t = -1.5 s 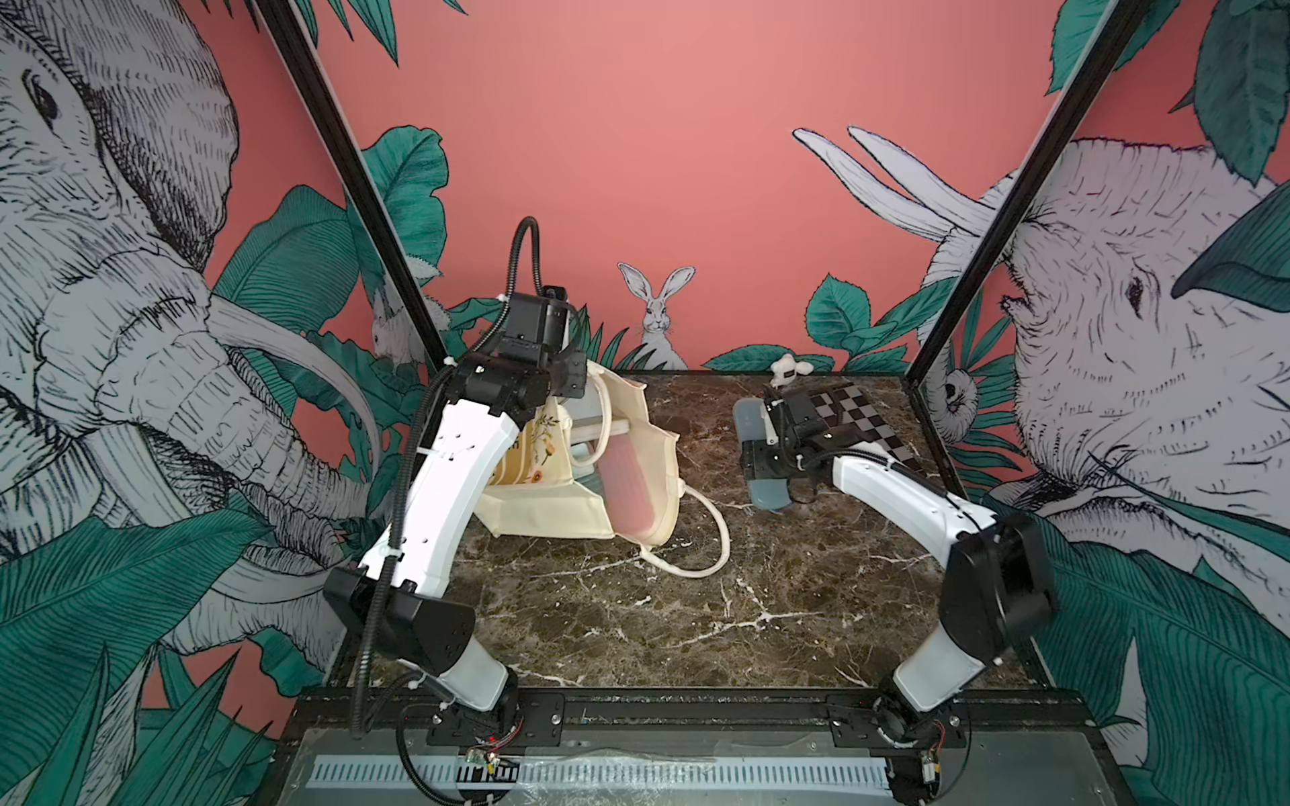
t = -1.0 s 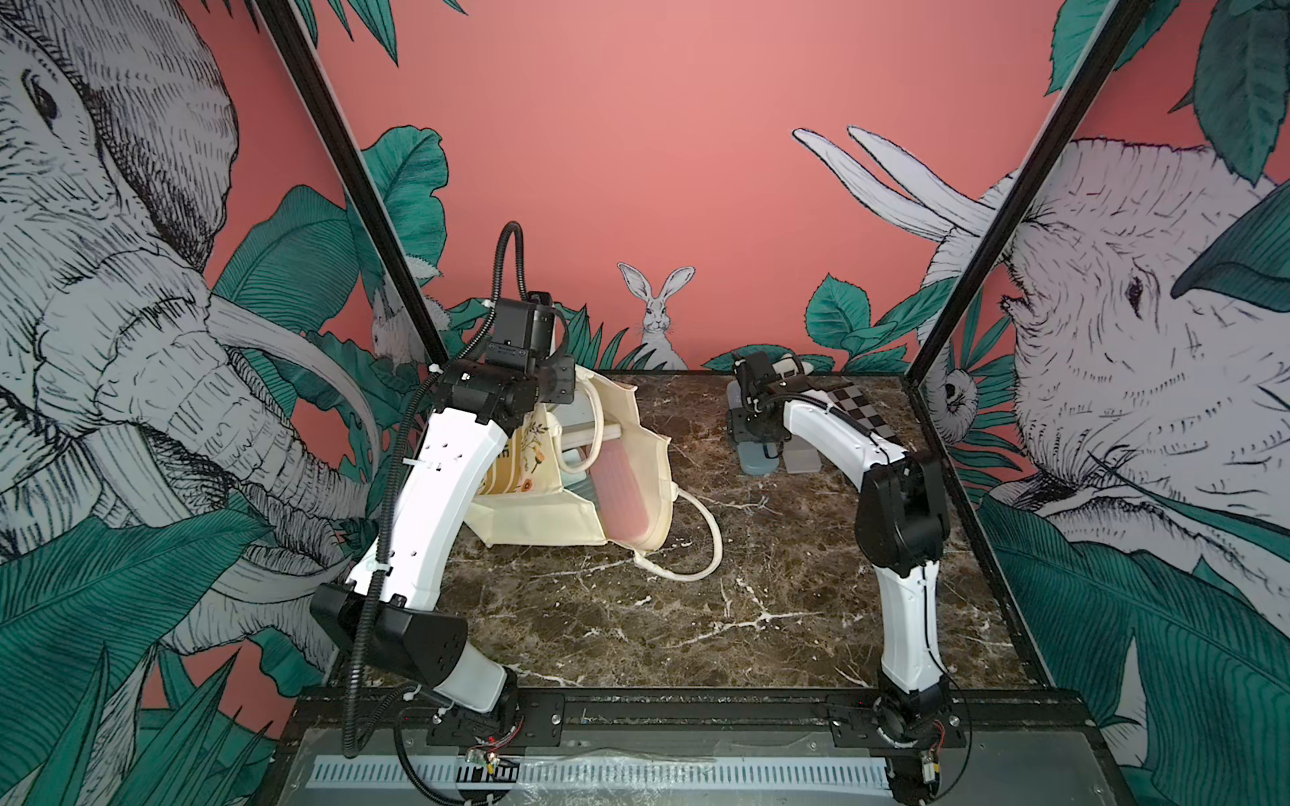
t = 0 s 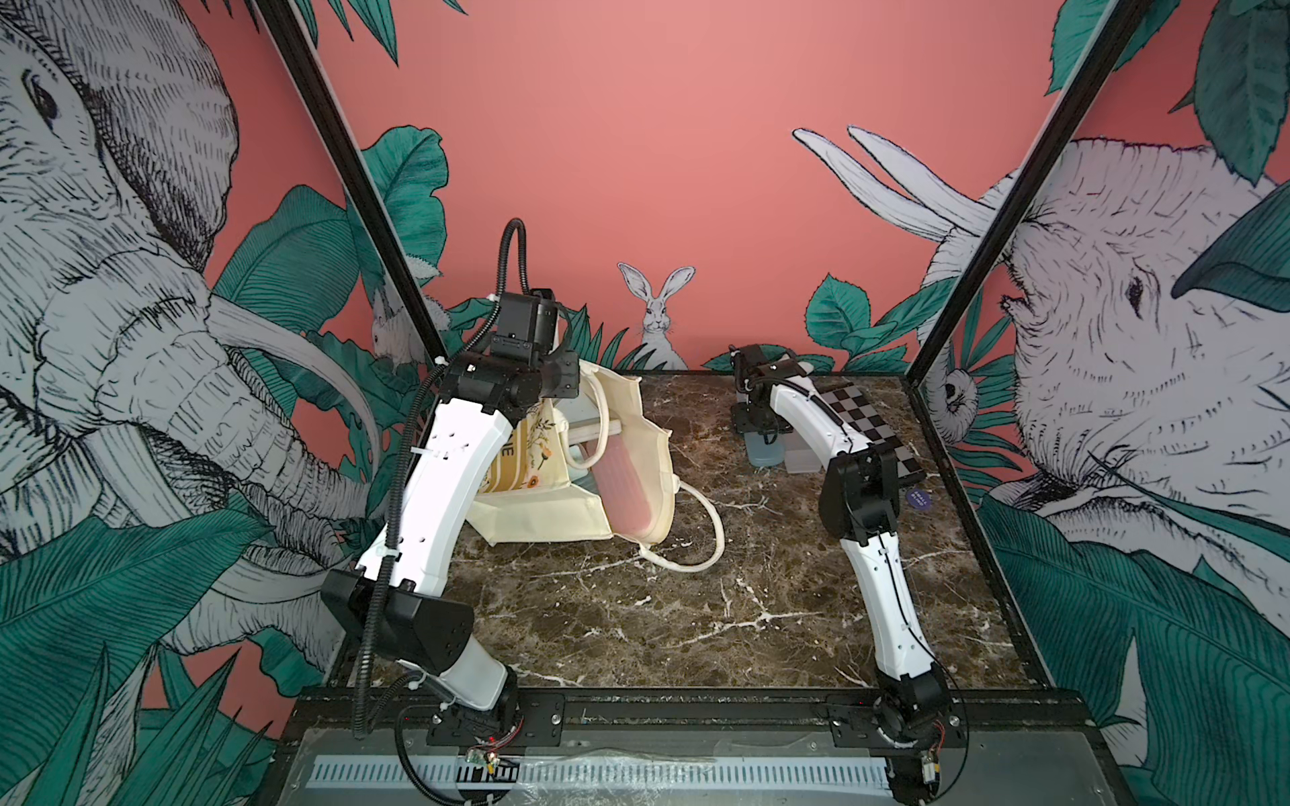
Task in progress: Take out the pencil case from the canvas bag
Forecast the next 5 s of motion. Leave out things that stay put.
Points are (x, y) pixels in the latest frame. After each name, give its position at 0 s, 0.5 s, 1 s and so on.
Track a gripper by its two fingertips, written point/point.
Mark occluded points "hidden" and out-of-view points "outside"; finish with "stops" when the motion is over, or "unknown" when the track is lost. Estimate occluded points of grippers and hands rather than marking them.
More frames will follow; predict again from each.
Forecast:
cream canvas bag: (572, 463) (572, 463) (572, 463) (583, 458) (596, 452) (609, 445) (610, 445) (615, 450) stops
pink pencil case: (621, 486) (621, 486) (621, 486) (629, 481) (639, 475) (649, 469) (654, 476) (655, 486) (657, 494) stops
teal ribbed pencil case: (577, 486) (577, 486) (577, 486) hidden hidden hidden (621, 472) (625, 478) (630, 484) stops
left gripper: (574, 369)/(574, 379) (575, 369)/(575, 379) (577, 369)/(577, 379) (591, 365)/(591, 375) (610, 361)/(610, 371) (629, 357)/(629, 367) (639, 360)/(639, 370) (644, 366)/(644, 376) (648, 371)/(648, 381) stops
right gripper: (738, 429)/(776, 427) (738, 431)/(777, 429) (738, 433)/(778, 431) (734, 449)/(765, 440) (730, 468)/(749, 452) (726, 488)/(734, 463) (669, 508)/(678, 480) (648, 503)/(667, 482) (639, 494)/(669, 482) (641, 496)/(678, 492) (643, 496)/(679, 492)

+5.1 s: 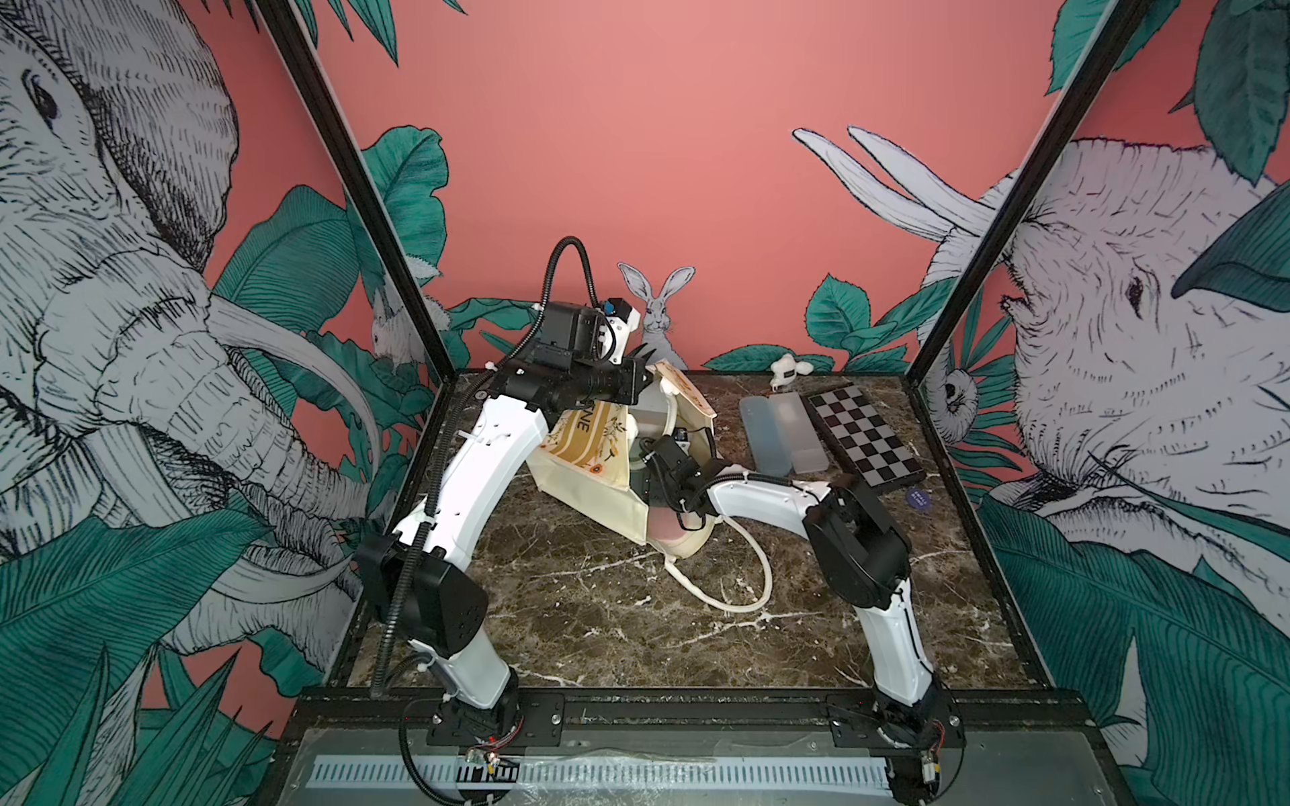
cream canvas bag: (623, 455) (627, 456) (631, 457) (633, 457) (629, 455) (625, 449) (611, 457) (598, 464) (584, 474) (572, 484) (570, 486)
pink pencil case: (665, 496) (670, 499) (675, 502) (681, 502) (697, 506) (707, 512) (719, 494) (730, 476) (735, 451) (725, 430) (728, 432)
teal ribbed pencil case: (635, 484) (637, 484) (640, 485) (641, 486) (643, 484) (639, 480) (623, 485) (607, 491) (593, 501) (584, 512) (583, 514)
left gripper: (653, 373)/(653, 383) (655, 374)/(655, 384) (656, 374)/(656, 385) (657, 375)/(657, 385) (651, 369)/(651, 379) (637, 363)/(637, 373) (618, 369)/(618, 379) (598, 376)/(598, 386) (579, 384)/(579, 394) (566, 392)/(566, 402) (564, 393)/(564, 403)
right gripper: (643, 496)/(679, 492) (648, 497)/(683, 492) (653, 497)/(686, 493) (659, 496)/(691, 492) (675, 508)/(709, 498) (685, 516)/(722, 504) (698, 497)/(735, 487) (711, 478)/(748, 471) (717, 452)/(753, 447) (707, 430)/(743, 426) (707, 432)/(745, 428)

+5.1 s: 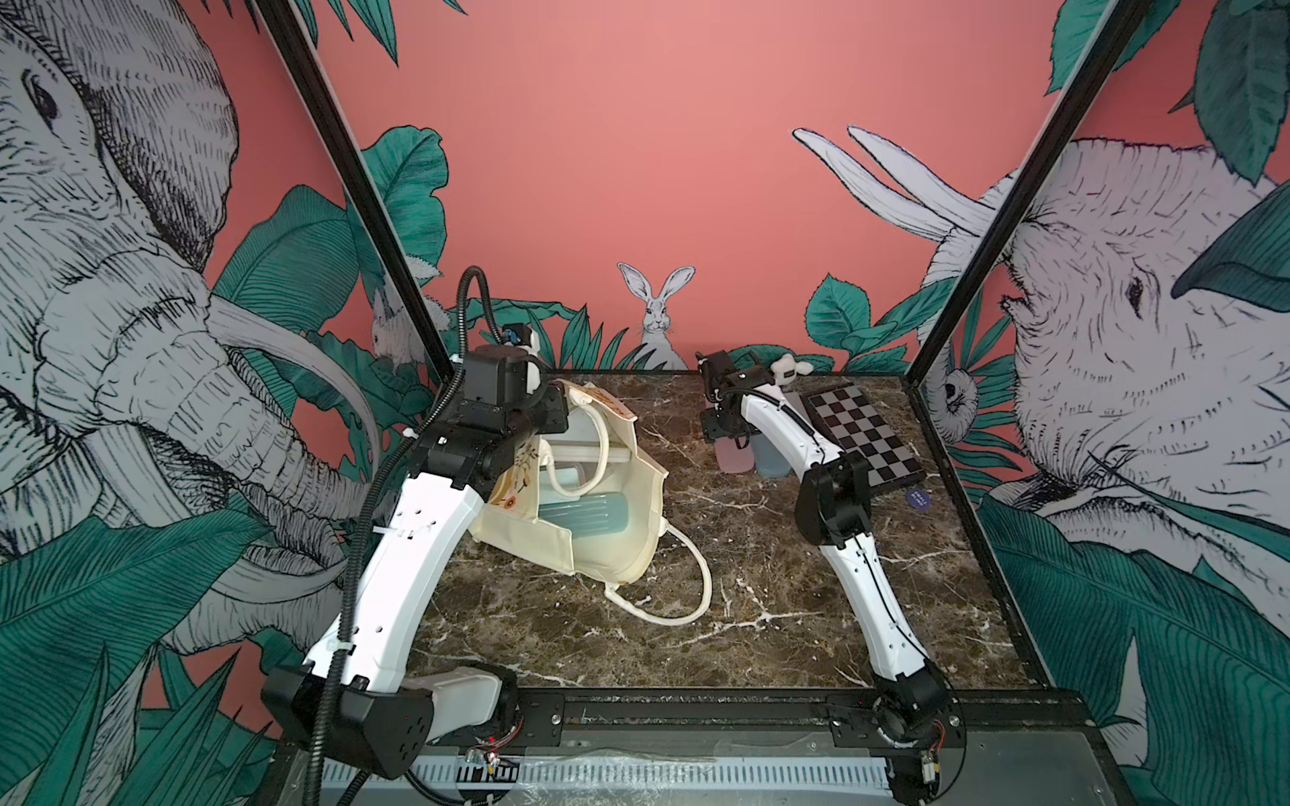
cream canvas bag: (570, 486) (570, 486) (570, 486) (579, 477) (605, 460) (622, 456) (621, 458) (624, 465) stops
teal ribbed pencil case: (583, 514) (583, 514) (583, 514) (593, 505) (620, 489) (639, 486) (643, 489) (641, 495) stops
left gripper: (564, 393)/(564, 403) (564, 393)/(564, 403) (565, 393)/(565, 403) (577, 384)/(577, 394) (610, 368)/(610, 378) (638, 366)/(638, 376) (644, 370)/(644, 380) stops
right gripper: (707, 433)/(746, 429) (706, 438)/(747, 434) (706, 439)/(749, 435) (714, 433)/(748, 426) (726, 446)/(743, 432) (708, 493)/(720, 471) (663, 519)/(677, 493) (643, 516)/(658, 489) stops

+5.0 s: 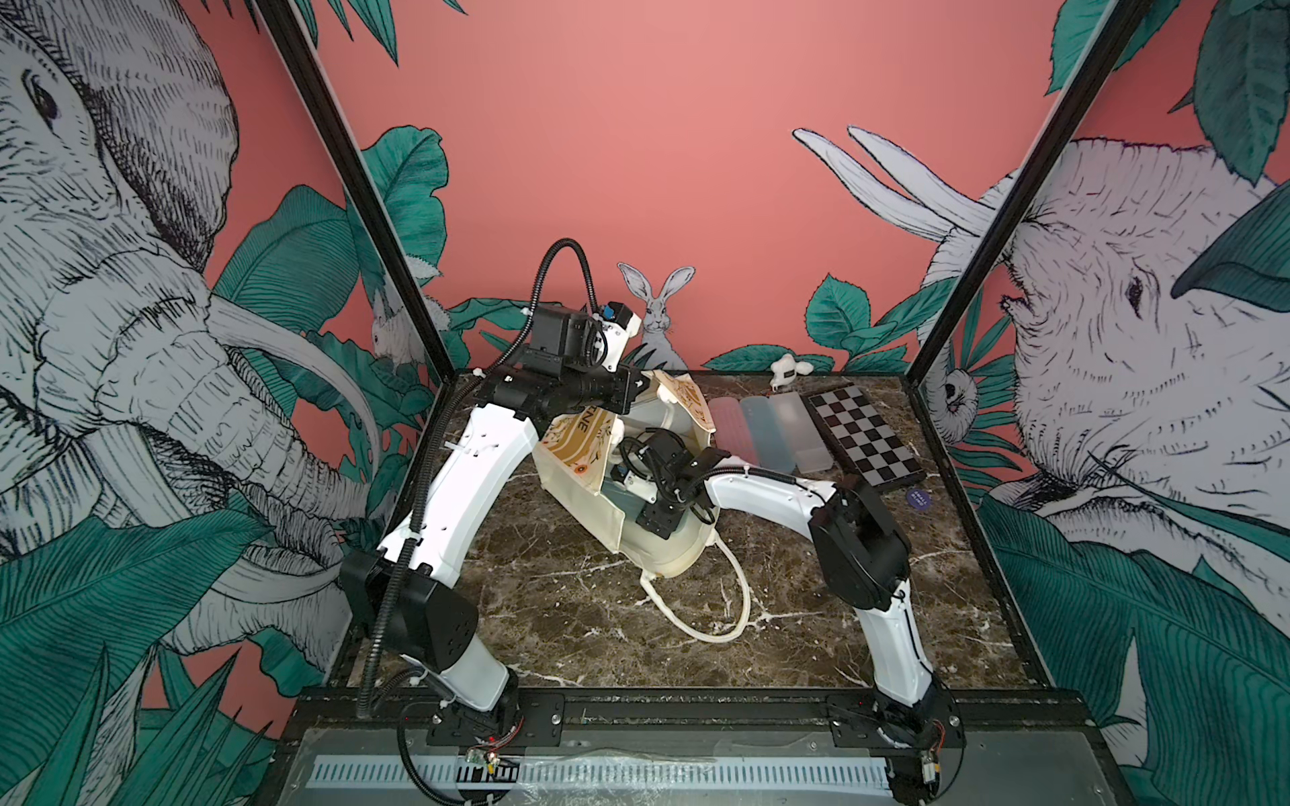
cream canvas bag: (627, 469) (627, 465) (625, 459) (625, 459) (619, 455) (581, 473) (566, 485) (554, 491) stops
teal ribbed pencil case: (639, 502) (646, 503) (663, 508) (679, 516) (687, 510) (702, 479) (705, 460) (694, 444) stops
pale mint pencil case: hidden hidden hidden (617, 492) (611, 492) (582, 512) (568, 528) (558, 535) stops
left gripper: (649, 377)/(649, 387) (646, 375)/(646, 385) (641, 373)/(641, 383) (639, 371)/(639, 381) (625, 365)/(625, 375) (585, 380)/(585, 390) (558, 392)/(558, 402) (538, 396)/(538, 406) stops
right gripper: (635, 520)/(651, 492) (644, 523)/(663, 495) (659, 528)/(681, 500) (683, 540)/(703, 512) (697, 544)/(722, 520) (707, 517)/(736, 499) (702, 488)/(733, 476) (683, 459)/(715, 450) (676, 447)/(709, 439) stops

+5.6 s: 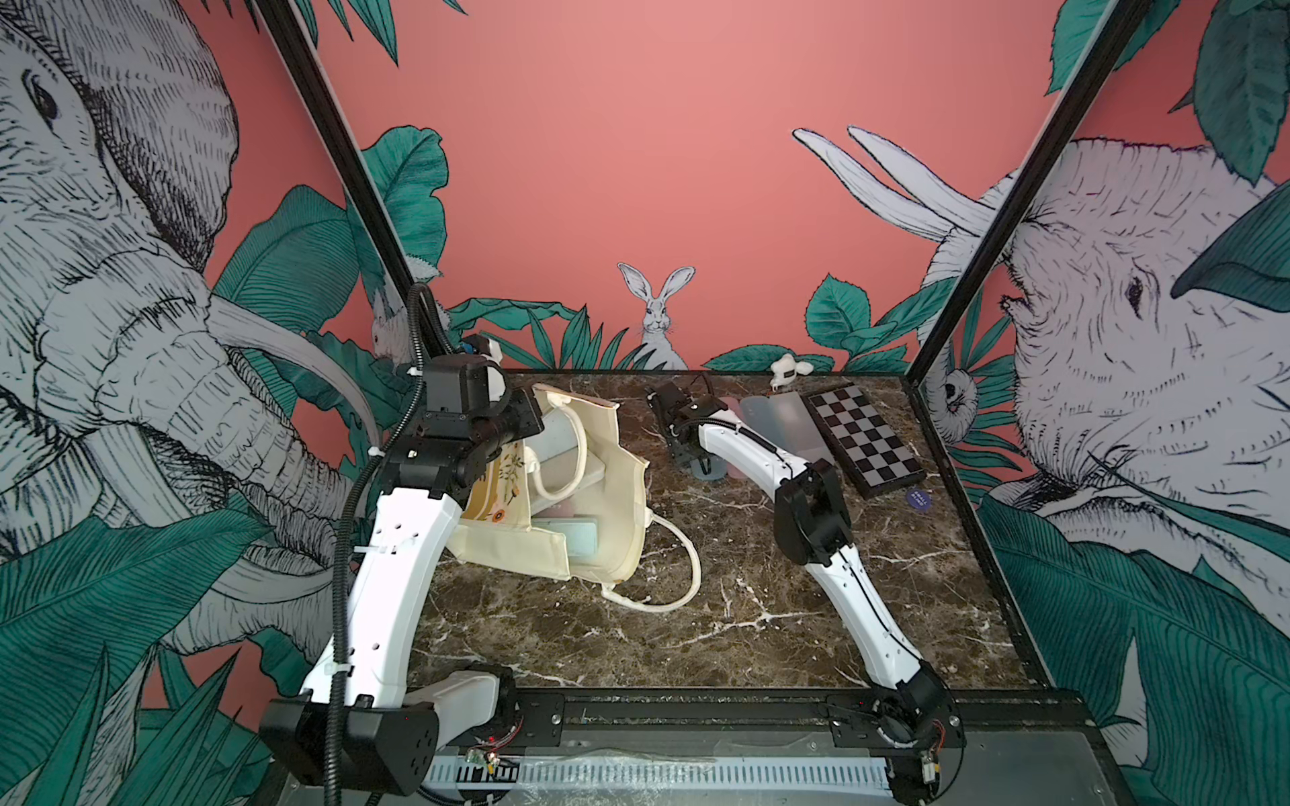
cream canvas bag: (552, 492) (558, 483) (576, 463) (595, 465) (603, 470) (606, 472) (608, 475) (612, 478) (611, 477) (605, 473) (597, 467)
pale mint pencil case: (556, 536) (566, 527) (584, 505) (601, 503) (611, 510) (612, 513) (614, 515) (615, 518) (620, 510) (635, 503) (649, 516)
left gripper: (536, 397)/(536, 407) (549, 385)/(549, 395) (581, 372)/(581, 382) (612, 375)/(612, 385) (624, 377)/(624, 387) (628, 380)/(628, 391) (632, 388)/(632, 399) (633, 399)/(633, 409) (628, 398)/(628, 408) (615, 390)/(615, 400) (599, 383)/(599, 393)
right gripper: (673, 447)/(716, 439) (682, 449)/(717, 438) (695, 464)/(707, 445) (656, 503)/(675, 485) (623, 523)/(638, 499) (610, 521)/(629, 499) (608, 524)/(626, 502) (612, 530)/(630, 509) (624, 528)/(641, 509) (648, 525)/(662, 509) (671, 544)/(685, 528)

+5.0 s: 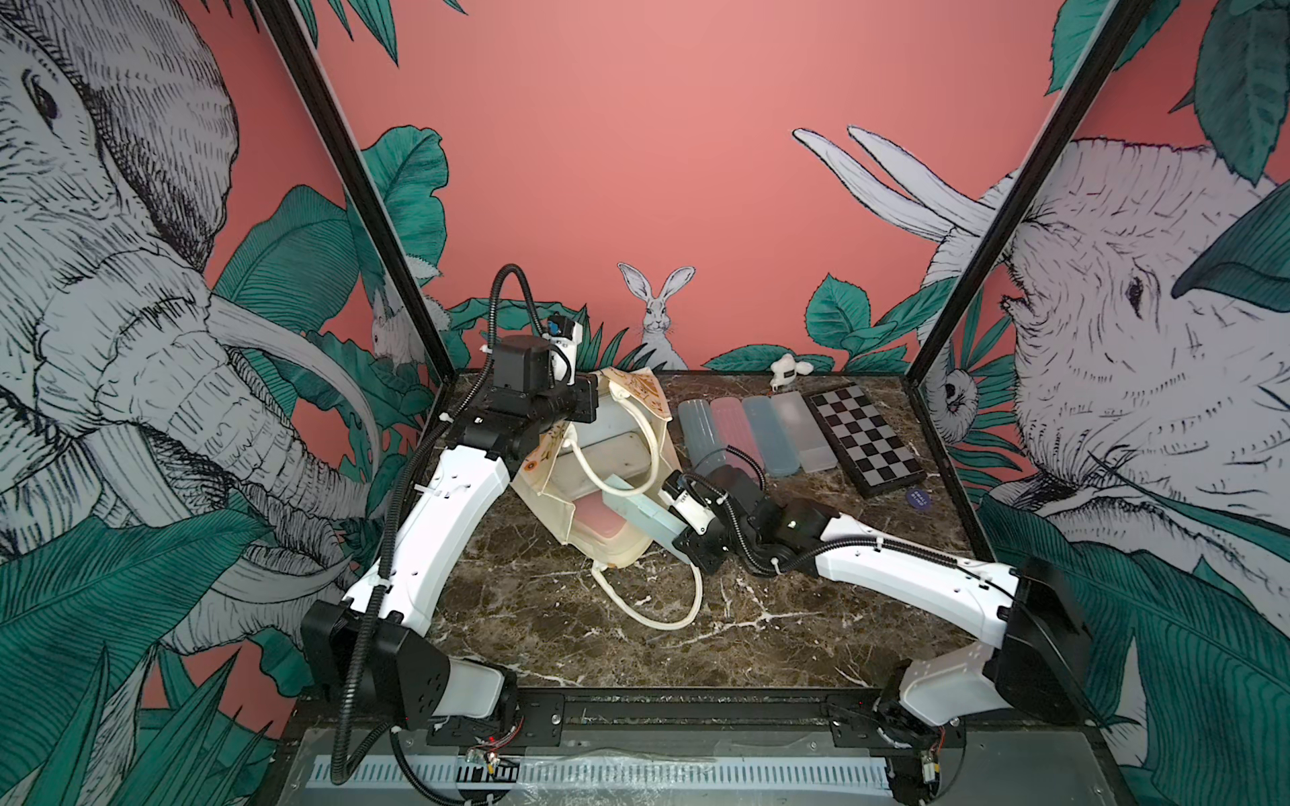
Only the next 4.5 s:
cream canvas bag: (597, 467) (584, 463) (577, 469) (574, 474) (574, 477) (574, 479) (572, 482) (565, 484) stops
pale mint pencil case: (649, 516) (681, 526) (736, 508) (766, 508) (803, 520) (825, 525) (831, 532) stops
left gripper: (599, 383)/(599, 393) (584, 375)/(584, 385) (577, 377)/(577, 387) (574, 381)/(574, 391) (573, 384)/(573, 394) (572, 387)/(572, 397) (569, 393)/(569, 404) (557, 395)/(557, 406) stops
right gripper: (671, 544)/(685, 528) (703, 558)/(718, 542) (748, 550)/(764, 540) (772, 544)/(788, 536) (802, 547)/(820, 536) (820, 548)/(839, 536) (822, 541)/(845, 527) (802, 521)/(825, 513) (795, 526)/(816, 519) (801, 536)/(820, 530)

